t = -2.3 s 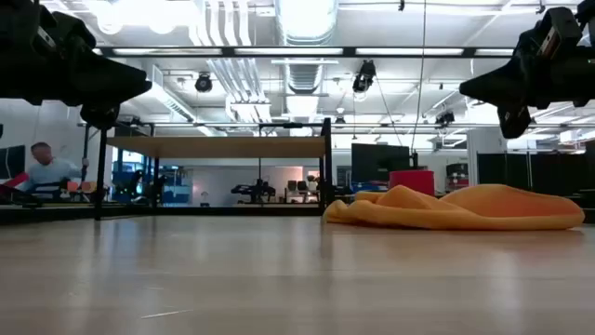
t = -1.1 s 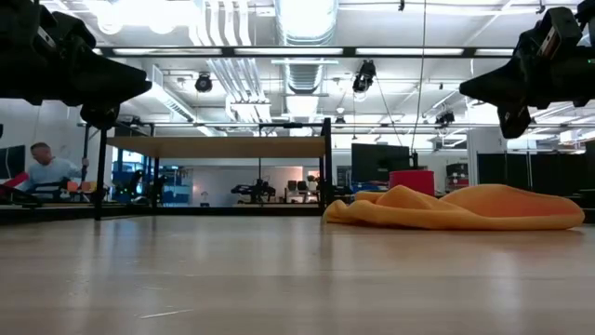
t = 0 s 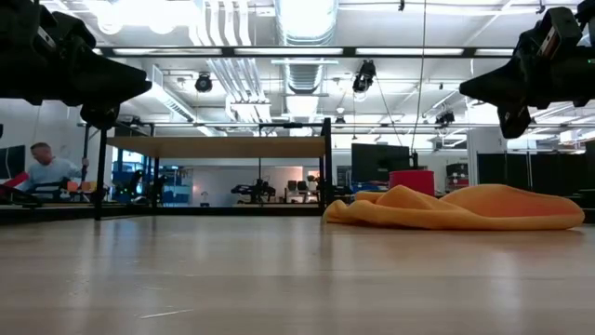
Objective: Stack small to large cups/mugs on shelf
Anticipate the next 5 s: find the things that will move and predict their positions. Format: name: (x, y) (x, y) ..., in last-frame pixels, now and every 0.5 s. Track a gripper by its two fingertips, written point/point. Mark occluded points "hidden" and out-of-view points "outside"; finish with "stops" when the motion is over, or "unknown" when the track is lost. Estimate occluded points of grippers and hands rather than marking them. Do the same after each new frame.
robot's left gripper: (149, 95)/(144, 88) (149, 95)/(144, 88) (151, 96)/(147, 91) (153, 79)/(150, 70) outside outside outside outside outside outside outside
robot's right gripper: (459, 91)/(459, 91) (459, 91)/(459, 91) (459, 91)/(459, 91) (458, 87)/(458, 87) outside outside outside (446, 29)/(446, 29) (533, 46)/(530, 53) outside outside

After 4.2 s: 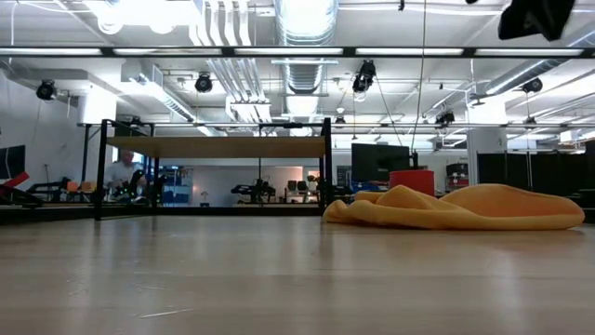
green cup: hidden hidden hidden hidden (514, 112) (357, 48) (298, 39) (296, 54) (296, 66) (297, 77) (301, 88)
robot's left gripper: outside outside outside outside outside outside outside (246, 49)/(250, 48) (266, 85)/(269, 84) (265, 95)/(268, 94) (281, 115)/(284, 113)
robot's right gripper: (564, 33)/(559, 43) outside outside outside (540, 76)/(540, 76) (354, 21)/(354, 21) (310, 40)/(310, 40) (320, 53)/(320, 53) (321, 55)/(321, 55) (318, 70)/(318, 70) (320, 79)/(320, 79)

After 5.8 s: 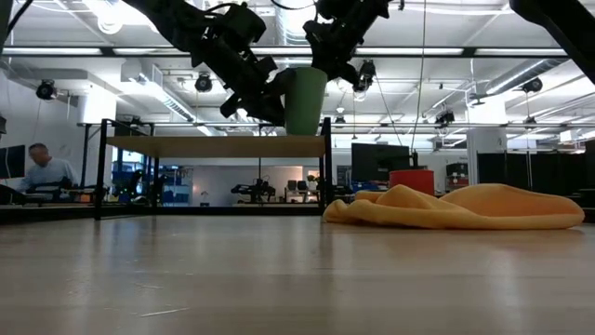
green cup: (305, 101) (303, 104) (304, 105) (301, 101) (296, 103) (293, 106) stops
robot's left gripper: (279, 120)/(282, 119) (276, 123)/(278, 121) (272, 126)/(275, 125) (266, 118)/(269, 117) (263, 112)/(266, 111) (264, 117)/(267, 116) (262, 121)/(265, 120) (262, 121)/(265, 120) (260, 134)/(263, 133) stops
robot's right gripper: (304, 85)/(306, 87) (298, 80)/(301, 83) (294, 92)/(298, 95) (297, 78)/(300, 82) (299, 88)/(302, 91) (300, 98)/(300, 98) (297, 93)/(299, 95) (294, 87)/(298, 91) (293, 75)/(297, 78) (285, 94)/(286, 96) (285, 90)/(286, 92)

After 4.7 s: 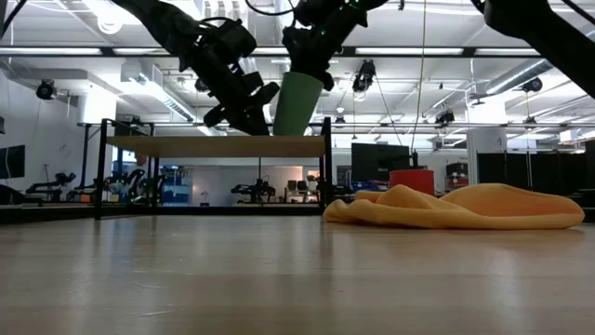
red mug: (412, 193) (412, 193) (412, 193) (412, 193) (412, 193) (412, 193) (412, 193) (412, 193) (419, 190) (414, 165) (368, 99)
robot's left gripper: (261, 134)/(264, 133) (253, 129)/(256, 128) (232, 75)/(234, 73) (214, 27)/(216, 24) (203, 13)/(205, 10) (205, 19)/(206, 16) (205, 20)/(207, 16) (205, 20)/(207, 17) (205, 20)/(207, 17) (206, 21)/(208, 18) (217, 37)/(219, 34)
robot's right gripper: (284, 92)/(285, 94) (285, 90)/(287, 92) (296, 55)/(298, 57) (368, 35)/(369, 37) (408, 109)/(411, 108) (417, 149)/(419, 148) (424, 155)/(422, 154) (414, 167)/(413, 166) (421, 178)/(420, 177) (429, 144)/(429, 144) (375, 69)/(375, 69)

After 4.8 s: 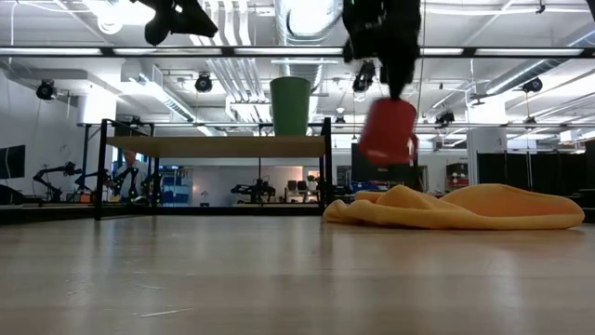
red mug: (389, 132) (337, 48) (259, 44) (235, 50) (210, 68) (226, 85) (232, 102) (226, 104) (181, 146) (137, 181) (123, 183)
robot's left gripper: (213, 32)/(215, 29) (220, 41)/(222, 38) (215, 36)/(217, 33) (189, 46)/(191, 43) (191, 62)/(194, 59) (196, 85)/(199, 83) (191, 83)/(194, 82) (191, 83)/(194, 82) (193, 82)/(196, 81) (192, 82)/(195, 80) (188, 67)/(190, 63)
robot's right gripper: (393, 103)/(393, 103) (356, 17)/(356, 17) (283, 15)/(283, 15) (246, 14)/(246, 14) (219, 42)/(219, 42) (228, 52)/(228, 52) (228, 62)/(228, 62) (223, 69)/(223, 69) (224, 72)/(224, 72) (229, 58)/(229, 58) (248, 61)/(248, 61)

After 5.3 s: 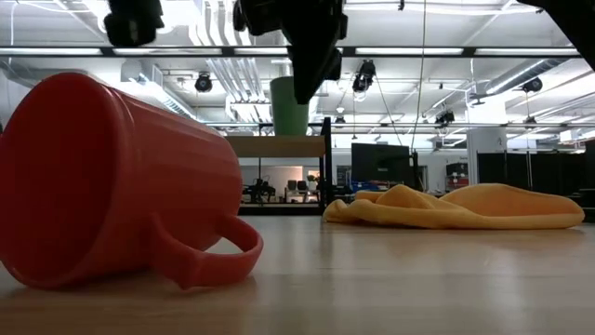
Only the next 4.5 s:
red mug: (121, 181) (121, 181) (121, 181) (136, 181) (142, 181) (153, 181) (210, 182) (270, 183) (263, 183) (256, 183)
robot's left gripper: (163, 27)/(163, 20) (93, 3)/outside outside (23, 89)/(9, 79) (87, 83)/(80, 77) (85, 50)/(77, 39) (88, 115)/(81, 111) (128, 114)/(125, 111) (172, 121)/(172, 119) (190, 120)/(192, 119)
robot's right gripper: (301, 100)/(302, 103) (299, 48)/(300, 56) (337, 62)/(335, 73) (338, 9)/(332, 26) outside/(333, 5) (324, 29)/(318, 45) (306, 92)/(303, 103) (326, 120)/(324, 133) (345, 111)/(342, 128) (321, 122)/(320, 142)

